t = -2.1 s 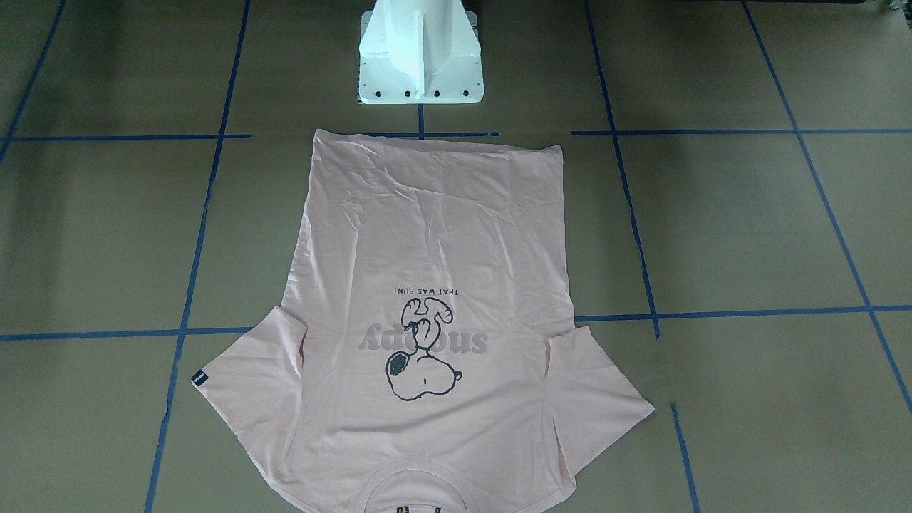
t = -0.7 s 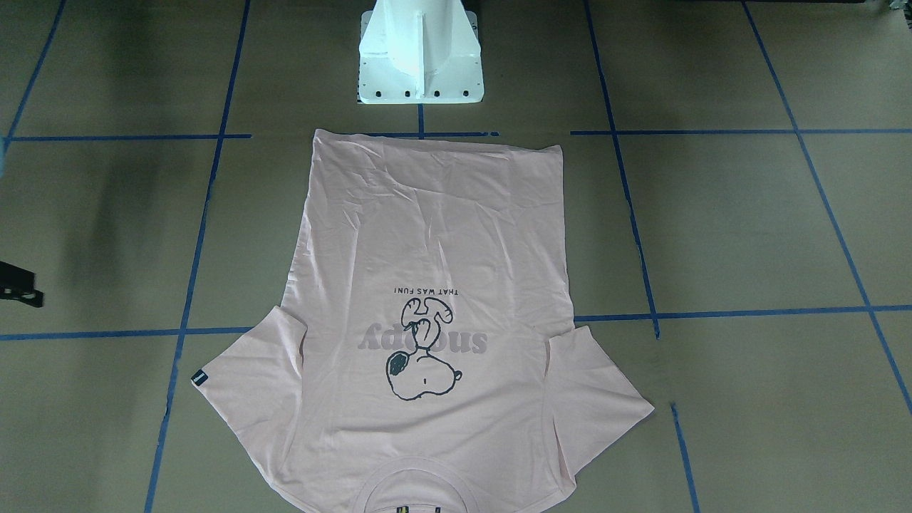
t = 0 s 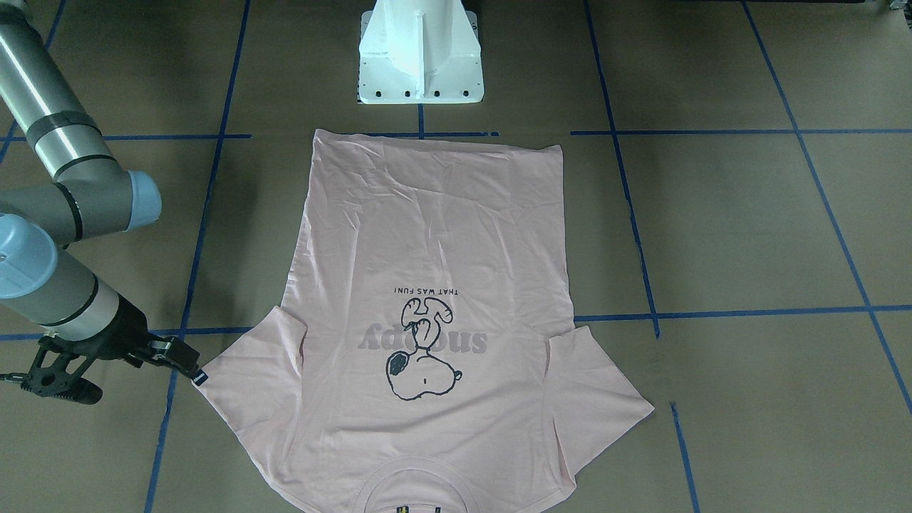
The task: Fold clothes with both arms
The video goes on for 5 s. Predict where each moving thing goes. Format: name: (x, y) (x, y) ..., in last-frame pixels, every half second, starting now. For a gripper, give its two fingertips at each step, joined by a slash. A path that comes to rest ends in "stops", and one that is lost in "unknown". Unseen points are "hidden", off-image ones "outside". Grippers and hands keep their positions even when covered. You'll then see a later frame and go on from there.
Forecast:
robot's left gripper: outside outside outside outside outside outside (895, 241)/(845, 228) (714, 299)/(665, 297) (647, 372)/(597, 379) (675, 413)/(629, 421) (676, 413)/(636, 419)
robot's right gripper: (194, 370)/(143, 362) (218, 386)/(180, 372) (215, 388)/(194, 380) (223, 378)/(223, 378) (299, 377)/(298, 377) (347, 394)/(331, 387) (370, 367)/(320, 350) (292, 325)/(244, 313) (236, 297)/(188, 291) (224, 277)/(176, 272) (223, 272)/(175, 268)

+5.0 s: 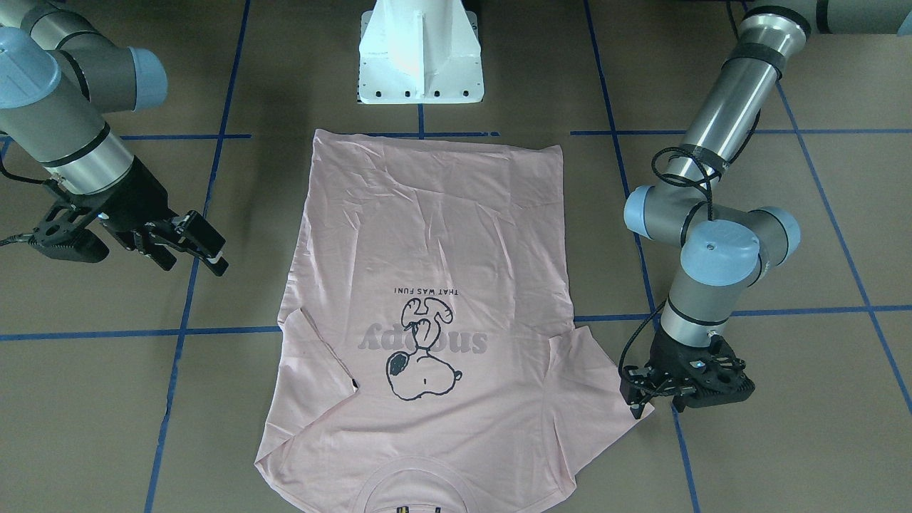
robot's left gripper: (676, 413)/(636, 419) (667, 411)/(630, 415) (657, 409)/(628, 412) (634, 412)/(633, 412) (607, 411)/(606, 411) (521, 410)/(520, 410) (520, 413)/(502, 417) (502, 311)/(469, 308) (504, 262)/(472, 256) (504, 257)/(472, 252) (520, 264)/(488, 261)
robot's right gripper: (223, 272)/(175, 268) (223, 272)/(175, 267) (221, 272)/(173, 268) (213, 275)/(165, 269) (211, 277)/(164, 271) (210, 278)/(163, 271) (213, 281)/(166, 273) (298, 240)/(253, 236) (375, 157)/(336, 149) (353, 140)/(321, 125) (336, 139)/(310, 125)

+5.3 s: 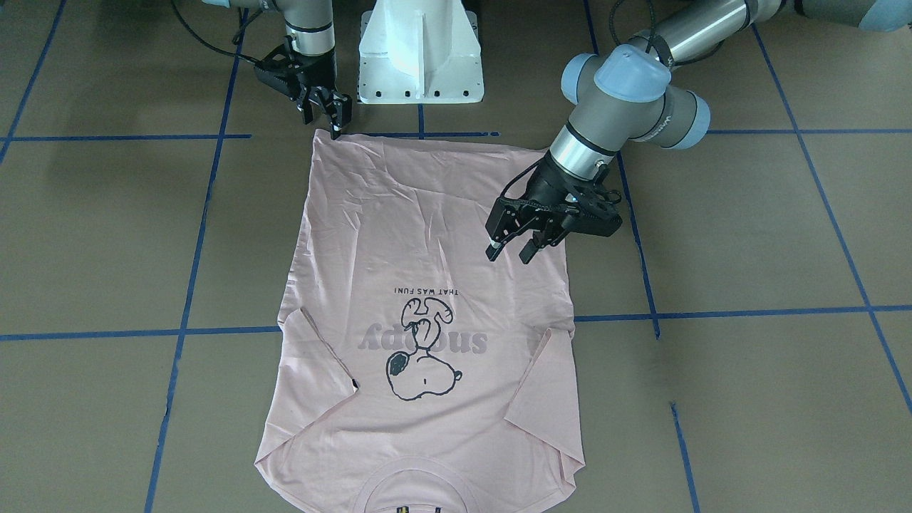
robot's left gripper: (520, 263)/(489, 260) (520, 263)/(489, 260) (521, 262)/(490, 259) (520, 251)/(489, 248) (535, 172)/(510, 174) (552, 139)/(527, 144) (559, 143)/(536, 149) (562, 146)/(541, 153) (564, 148)/(544, 156) (557, 153)/(552, 154) (555, 153)/(554, 153)
robot's right gripper: (336, 138)/(310, 124) (336, 137)/(312, 124) (326, 136)/(321, 133) (321, 134)/(321, 134) (325, 122)/(325, 122) stops

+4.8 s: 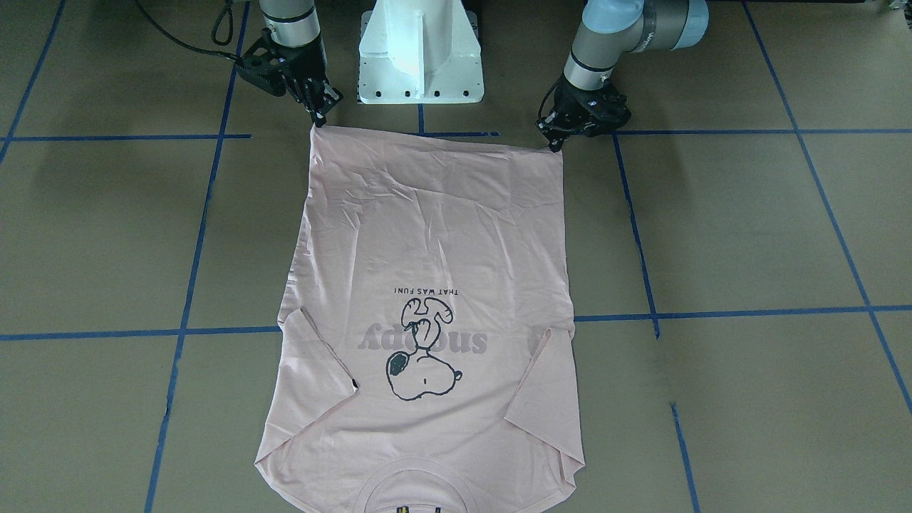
pink Snoopy T-shirt: (428, 335) (428, 335) (428, 334) (428, 334) (428, 333) (429, 274) (431, 288) (432, 312) (435, 325) (437, 330) (442, 340)
robot's left gripper: (554, 153)/(554, 153) (565, 151)/(552, 155) (566, 150)/(550, 156) (555, 152)/(555, 152) (547, 132)/(547, 132) (535, 79)/(535, 79) (533, 111)/(533, 111) (563, 208)/(562, 208) (592, 278)/(592, 278) (590, 344)/(589, 345) (612, 377)/(611, 377)
robot's right gripper: (321, 125)/(321, 124) (321, 125)/(320, 125) (320, 125)/(320, 125) (320, 126)/(319, 126) (320, 121)/(319, 121) (294, 77)/(293, 77) (282, 110)/(282, 110) (284, 209)/(283, 209) (260, 323)/(260, 323) (290, 398)/(290, 397) (294, 412)/(294, 411)

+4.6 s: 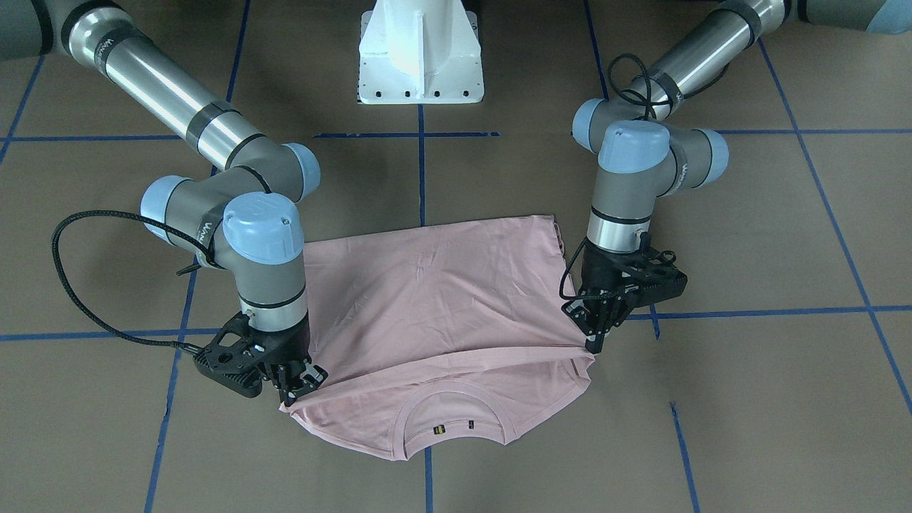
pink Snoopy T-shirt: (437, 331) (442, 342) (445, 346) (445, 346) (445, 346) (445, 346) (445, 346) (445, 346) (425, 320) (402, 291) (383, 260)
robot's left gripper: (592, 351)/(591, 351) (614, 378)/(613, 378) (621, 379)/(617, 380) (617, 374)/(603, 378) (611, 372)/(596, 375) (607, 369)/(590, 372) (602, 365)/(585, 368) (602, 364)/(585, 368) (600, 364)/(584, 367) (597, 362)/(580, 364) (570, 343)/(553, 345)
robot's right gripper: (291, 401)/(291, 401) (295, 412)/(294, 412) (307, 409)/(305, 408) (315, 409)/(295, 400) (314, 325)/(289, 316) (314, 273)/(294, 263) (312, 273)/(291, 262) (303, 269)/(301, 267) (301, 262)/(301, 262) (287, 206)/(287, 205) (301, 104)/(301, 104)

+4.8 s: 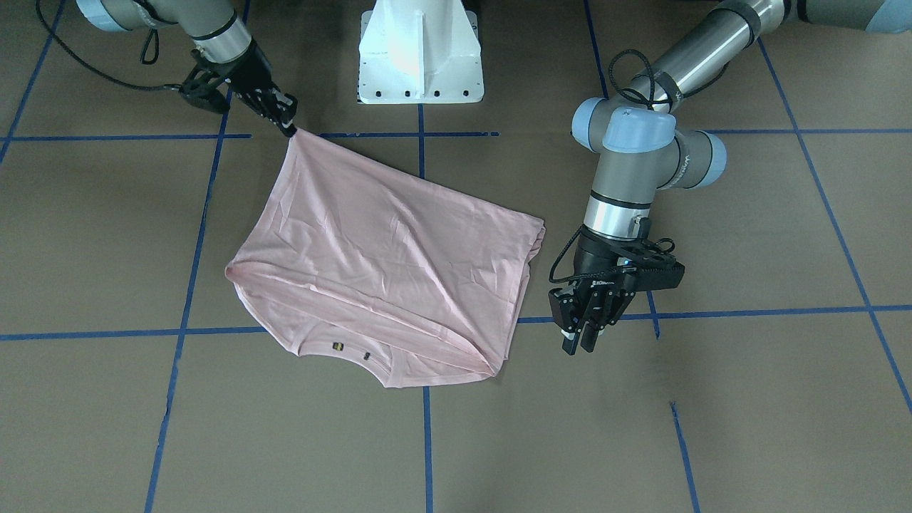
pink Snoopy T-shirt: (386, 271) (375, 236) (365, 202) (365, 202) (365, 202) (365, 202) (365, 202) (365, 202) (367, 203) (374, 207) (381, 211)
robot's left gripper: (585, 354)/(568, 356) (552, 321)/(535, 322) (534, 262)/(516, 263) (521, 198)/(496, 205) (525, 180)/(500, 191) (520, 181)/(496, 191) (519, 185)/(498, 194) (515, 190)/(504, 195) (514, 192)/(507, 195) (512, 194)/(511, 195) (516, 199)/(515, 200)
robot's right gripper: (293, 135)/(293, 135) (308, 59)/(303, 58) (306, 93)/(280, 84) (287, 160)/(252, 151) (284, 182)/(247, 173) (288, 188)/(251, 179) (291, 192)/(254, 183) stops

